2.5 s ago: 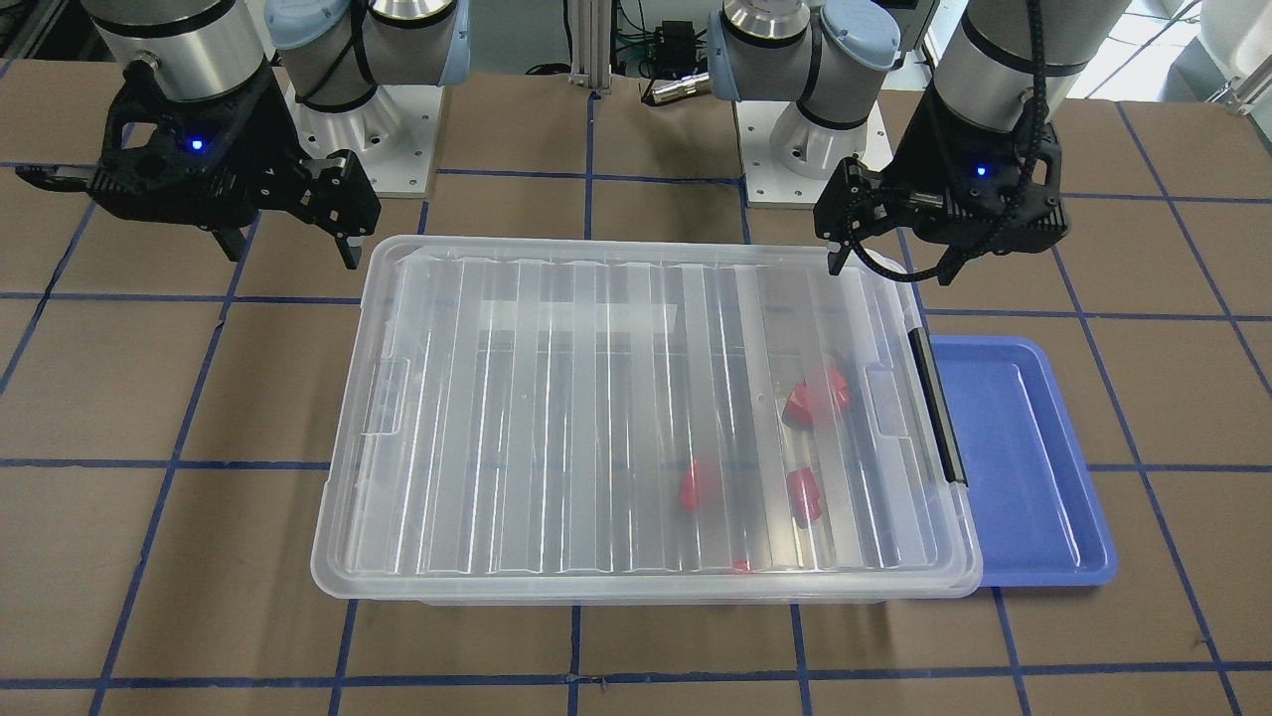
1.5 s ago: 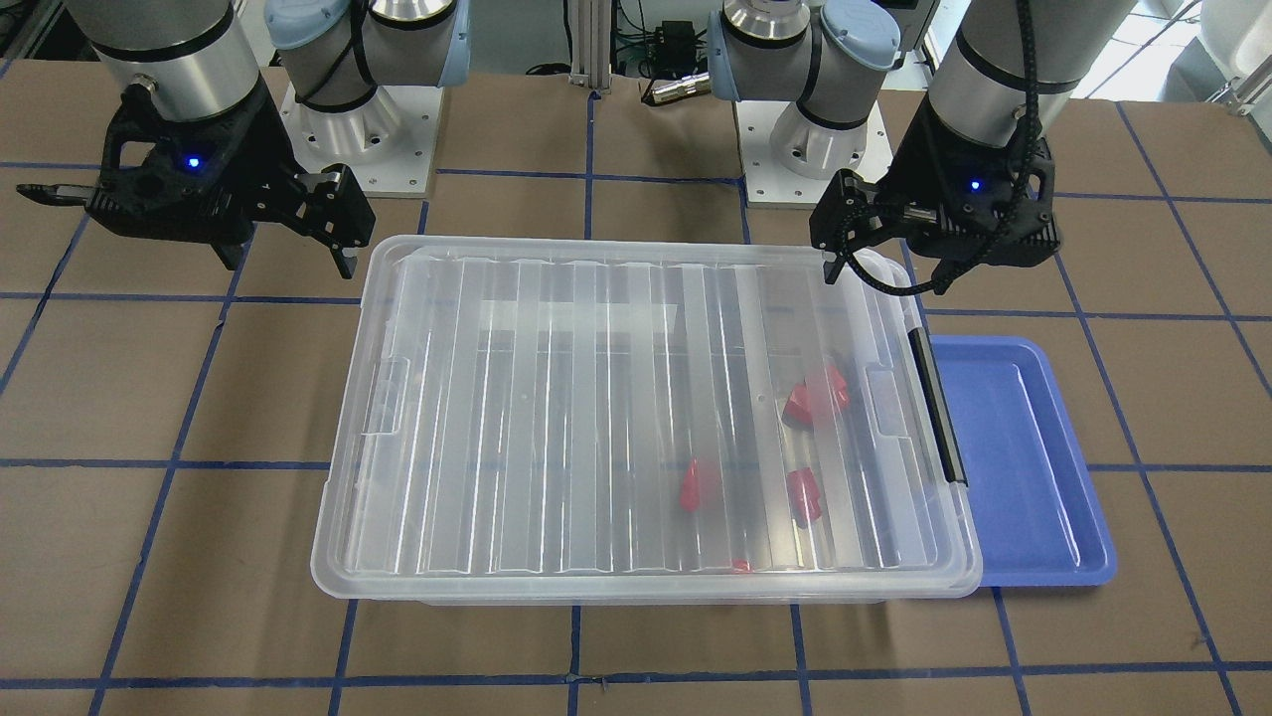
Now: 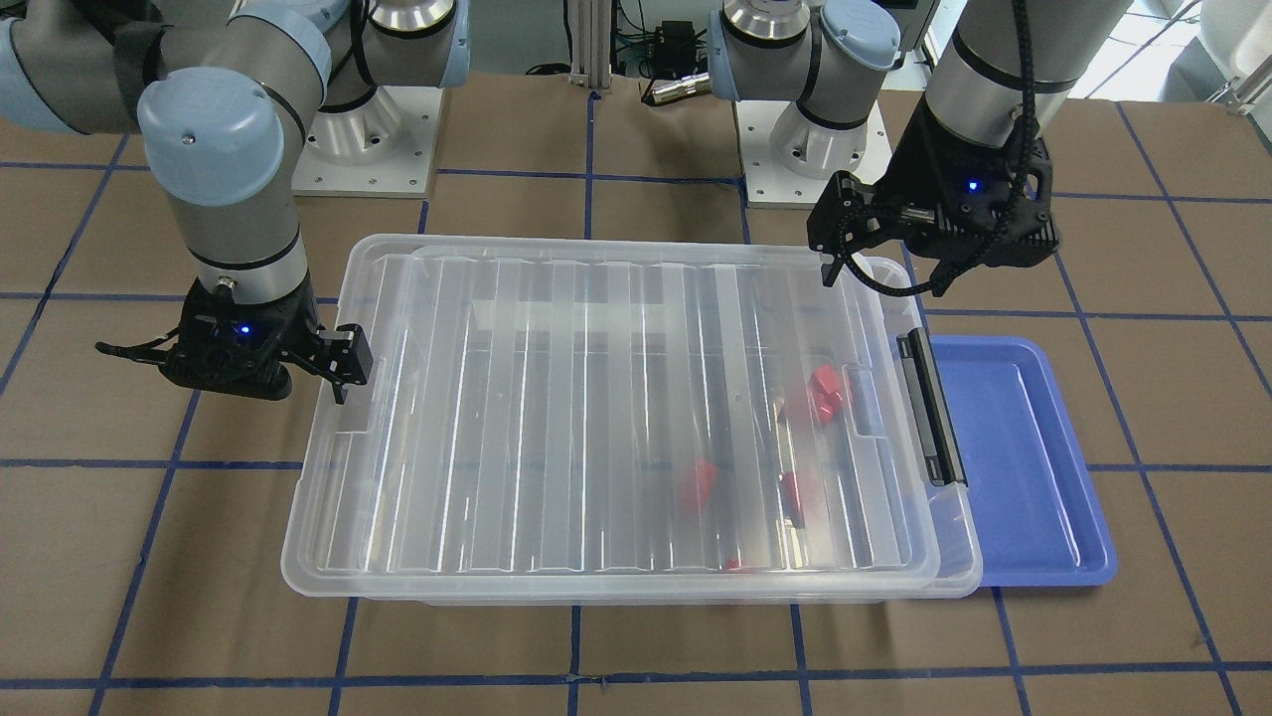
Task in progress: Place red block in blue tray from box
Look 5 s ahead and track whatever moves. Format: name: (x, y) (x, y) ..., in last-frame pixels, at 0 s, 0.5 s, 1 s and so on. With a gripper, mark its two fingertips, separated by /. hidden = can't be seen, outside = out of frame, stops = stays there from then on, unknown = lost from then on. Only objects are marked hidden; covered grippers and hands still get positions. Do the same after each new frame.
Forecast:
clear plastic box lid: (610, 414) (525, 410) (476, 408) (434, 405) (413, 404) stops
robot's left gripper: (928, 290)/(829, 281) (938, 276)/(838, 268) (937, 278)/(837, 271) (927, 301)/(829, 294) (896, 374)/(807, 372) (860, 425)/(782, 429) (842, 444)/(769, 452) (833, 461)/(764, 470) (828, 473)/(761, 481) (808, 483)/(778, 487) (816, 488)/(790, 491)
robot's right gripper: (337, 393)/(246, 380) (259, 390)/(164, 368) (181, 380)/(88, 349) (157, 372)/(66, 338) (150, 366)/(59, 331) (146, 346)/(42, 312) (280, 307)/(172, 293) (326, 295)/(224, 286) stops

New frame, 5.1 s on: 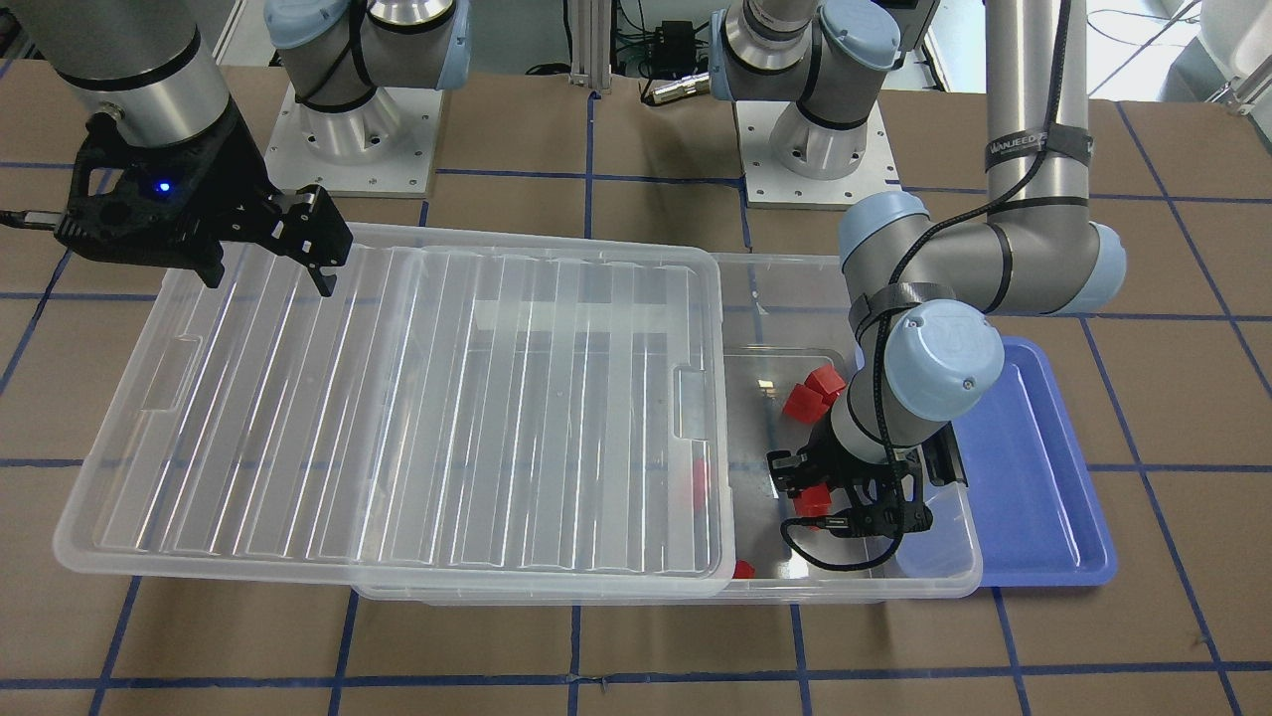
clear plastic box lid: (413, 404) (413, 404) (413, 404) (413, 404) (413, 404) (413, 404) (413, 404) (423, 405) (438, 406) (453, 407) (504, 409)
red block: (809, 493) (882, 473) (955, 454) (1020, 437) (1002, 457) (985, 468) stops
robot's left gripper: (819, 487)/(792, 489) (848, 445)/(817, 447) (944, 410)/(912, 409) (1029, 427)/(1002, 423) (1006, 456)/(981, 452) (1013, 459)/(976, 454) (1040, 417)/(974, 405) (945, 341)/(854, 331) (875, 267)/(777, 262) (961, 264)/(862, 269) (941, 262)/(842, 265)
robot's right gripper: (326, 286)/(223, 278) (324, 286)/(222, 278) (325, 286)/(222, 278) (319, 288)/(216, 280) (256, 299)/(154, 287) (122, 296)/(12, 290) (50, 289)/outside (59, 314)/outside (114, 339)/(22, 342) (157, 358)/(68, 357) (234, 371)/(146, 366)

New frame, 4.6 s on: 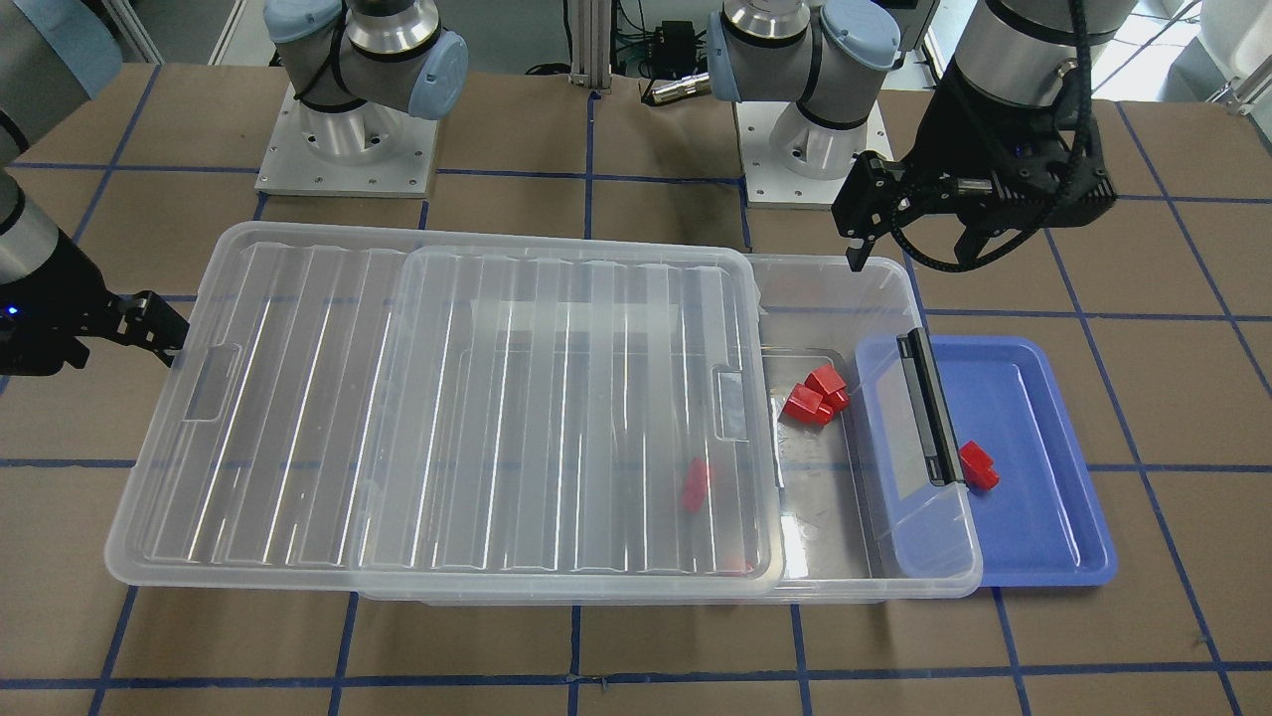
clear plastic box lid: (457, 408) (523, 410) (589, 412) (630, 414) stops
robot's left gripper: (955, 263)/(856, 267) (939, 262)/(840, 266) (938, 261)/(839, 264) (937, 261)/(838, 264) (937, 260)/(839, 263) (937, 259)/(838, 263) (937, 258)/(838, 261) stops
robot's right gripper: (175, 362)/(87, 359) (264, 373)/(176, 369) (327, 374)/(238, 372) (314, 375)/(218, 373) (332, 312)/(221, 315) (349, 297)/(240, 298) stops

